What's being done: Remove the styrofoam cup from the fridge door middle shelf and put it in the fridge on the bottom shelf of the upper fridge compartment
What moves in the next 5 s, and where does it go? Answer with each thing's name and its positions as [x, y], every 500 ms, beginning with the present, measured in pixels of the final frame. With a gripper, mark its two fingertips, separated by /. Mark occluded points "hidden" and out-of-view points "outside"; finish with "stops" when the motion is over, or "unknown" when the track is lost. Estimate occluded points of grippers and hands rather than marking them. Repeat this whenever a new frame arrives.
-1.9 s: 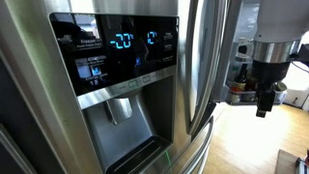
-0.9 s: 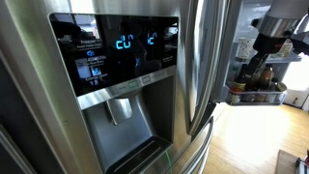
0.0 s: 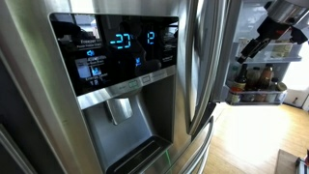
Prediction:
white patterned cup: [245, 49] [245, 49] [245, 49] [245, 49] [245, 49] [245, 49] [245, 49] [245, 49] [248, 44] [256, 33] [249, 25]
gripper: [250, 58]/[240, 63] [271, 47]/[255, 49] [274, 38]/[257, 39] [278, 36]/[259, 35] [274, 32]/[254, 31] [268, 36]/[250, 33] [264, 39]/[246, 36] [257, 43]/[249, 42] [256, 39]/[256, 39] [265, 26]/[264, 26] [261, 15]/[261, 15]

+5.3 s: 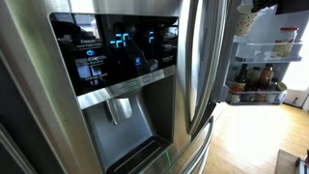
white patterned cup: [245, 20] [227, 26] [228, 24] [217, 26] hidden hidden hidden hidden hidden hidden hidden
gripper: [253, 12]/[252, 12] [231, 18]/[230, 18] [232, 16]/[232, 16] [230, 17]/[229, 17] [203, 21]/[202, 21] [183, 33]/[182, 34] [178, 40]/[177, 40] [175, 40]/[174, 40] [162, 47]/[162, 47] [162, 54]/[161, 55] [159, 59]/[157, 59]

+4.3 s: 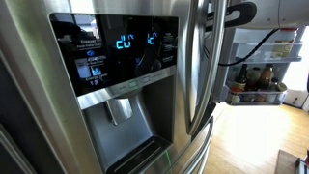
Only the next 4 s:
gripper: [163, 53]/[163, 53] [159, 57]/[159, 57] [161, 59]/[155, 60] [164, 54]/[154, 55] [168, 53]/[157, 54] [177, 56]/[167, 57] [188, 58]/[178, 60] [203, 64]/[193, 66] [218, 64]/[207, 68]

